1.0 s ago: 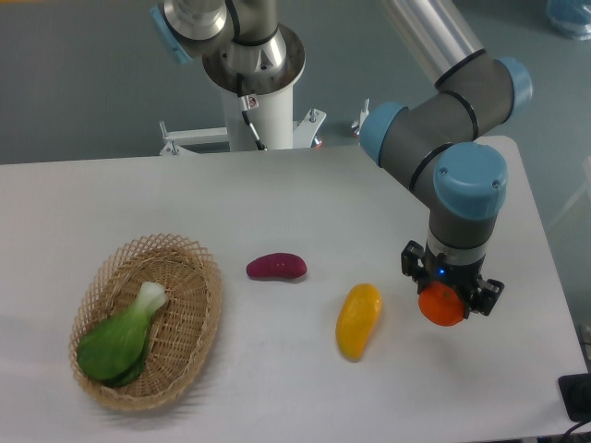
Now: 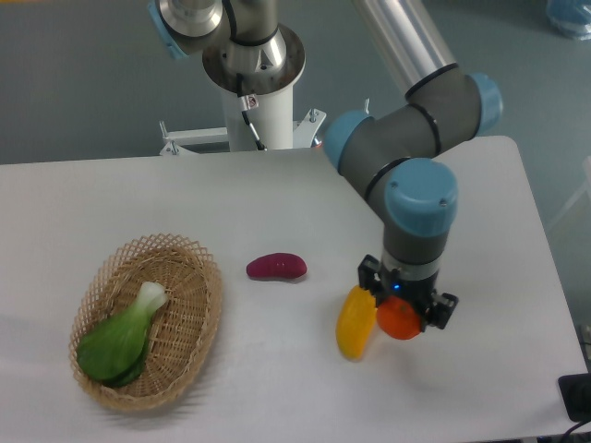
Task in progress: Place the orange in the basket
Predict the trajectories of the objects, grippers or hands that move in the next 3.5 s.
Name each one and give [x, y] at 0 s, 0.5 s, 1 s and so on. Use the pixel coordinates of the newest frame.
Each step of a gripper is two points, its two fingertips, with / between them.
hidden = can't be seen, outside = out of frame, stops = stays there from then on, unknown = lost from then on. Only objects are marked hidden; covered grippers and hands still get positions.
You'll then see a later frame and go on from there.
orange: [400, 317] [341, 339] [249, 355] [171, 352] [128, 343] [167, 359] stops
gripper: [430, 319]/[394, 300] [360, 344]/[324, 326] [273, 361]/[238, 342] [190, 361]/[159, 338] [148, 355]/[120, 329] [151, 352]/[114, 318] [182, 366]/[139, 335] [292, 363]/[239, 341]

